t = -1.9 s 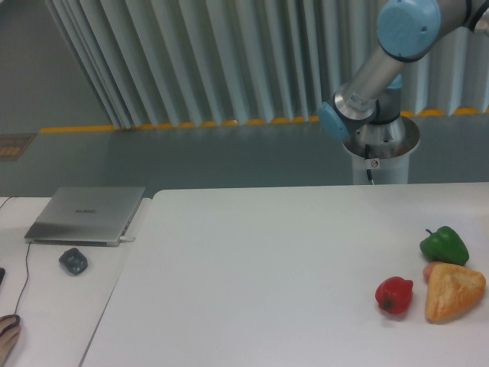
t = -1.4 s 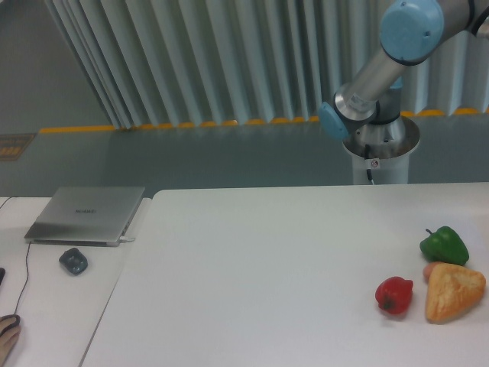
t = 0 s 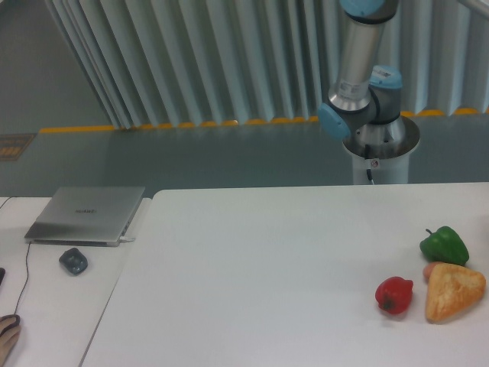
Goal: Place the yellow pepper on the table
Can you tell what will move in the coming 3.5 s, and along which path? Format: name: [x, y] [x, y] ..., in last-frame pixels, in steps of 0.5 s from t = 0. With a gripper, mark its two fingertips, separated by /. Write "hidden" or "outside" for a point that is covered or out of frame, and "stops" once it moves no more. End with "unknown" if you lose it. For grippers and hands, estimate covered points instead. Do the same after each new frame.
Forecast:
yellow pepper: hidden [487, 245] [487, 260] [487, 277] [487, 266] stops
gripper: outside outside outside outside outside [486, 261]/[467, 232] [460, 246]/[439, 215] [450, 250]/[435, 219]

